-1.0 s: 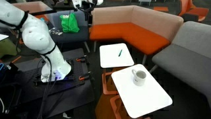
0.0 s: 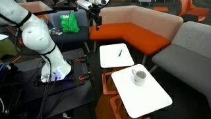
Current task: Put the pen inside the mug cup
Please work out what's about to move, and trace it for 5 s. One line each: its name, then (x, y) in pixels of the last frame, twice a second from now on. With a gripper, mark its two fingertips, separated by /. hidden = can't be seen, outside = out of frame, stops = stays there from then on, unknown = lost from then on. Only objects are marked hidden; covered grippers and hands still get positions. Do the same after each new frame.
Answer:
green pen: (120, 53) (120, 53) (120, 53) (120, 53) (120, 53) (120, 53) (120, 53) (121, 53) (122, 53) (123, 51) (125, 52)
gripper: (98, 30)/(92, 26) (115, 36)/(107, 33) (122, 41)/(114, 39) (122, 41)/(115, 38) (125, 43)/(117, 42) (122, 48)/(115, 47) (125, 50)/(118, 50) (125, 51)/(121, 51) (123, 51)/(122, 50) (125, 48)/(125, 47) (129, 48)/(128, 48)

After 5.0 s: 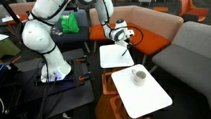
green pen: (125, 52) (131, 52) (137, 54) (140, 53) (139, 54) (141, 56) (145, 62) (149, 68) (149, 71) (145, 72) (142, 78)
gripper: (129, 48)/(128, 48) (137, 48)/(136, 48) (143, 51)/(143, 50) (147, 49)/(146, 48) (146, 50)/(146, 49) (147, 51)/(147, 51) (154, 60)/(154, 60) (159, 65)/(159, 64) (158, 68)/(159, 68) (153, 70)/(153, 69) (150, 73)/(152, 72)

